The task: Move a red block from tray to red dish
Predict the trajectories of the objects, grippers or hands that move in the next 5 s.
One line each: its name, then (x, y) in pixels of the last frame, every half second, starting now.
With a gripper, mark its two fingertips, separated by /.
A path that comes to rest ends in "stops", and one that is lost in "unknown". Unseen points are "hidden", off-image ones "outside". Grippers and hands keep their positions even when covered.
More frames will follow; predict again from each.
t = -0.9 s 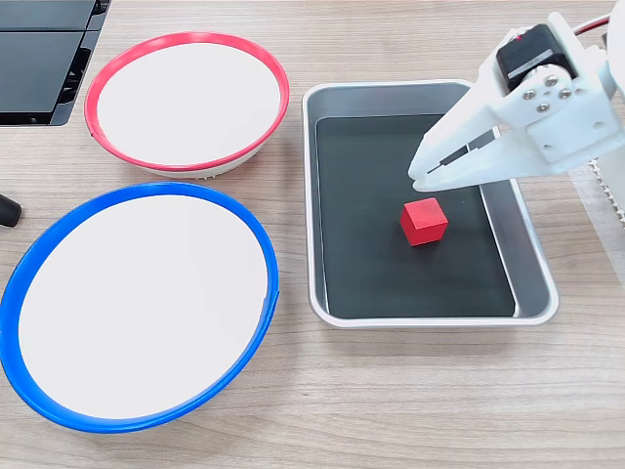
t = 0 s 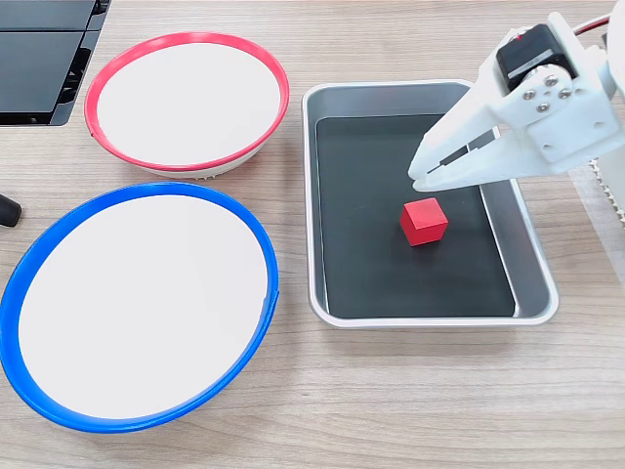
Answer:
red block: (424, 222) (424, 222) (424, 222) (424, 222) (424, 222) (423, 220) (421, 218) (412, 207) (301, 125) (220, 97) (212, 106)
white robot gripper: (412, 175)/(417, 187) (413, 175)/(419, 187) (433, 113)/(454, 97) (445, 180)/(436, 137) (425, 213)/(401, 161) (441, 233)/(412, 179) (430, 238)/(404, 191) (424, 226)/(405, 191) (303, 149)/(305, 109) (217, 111)/(224, 84) outside

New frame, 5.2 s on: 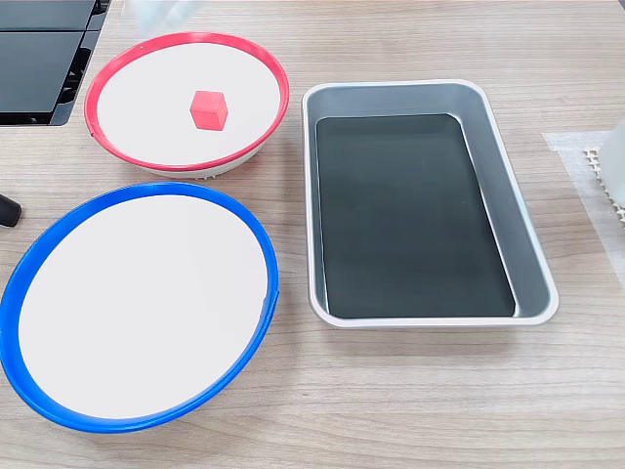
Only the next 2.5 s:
white robot gripper: outside (346, 98)/(351, 115) (396, 164)/(402, 178) (412, 181)/(418, 194) stops

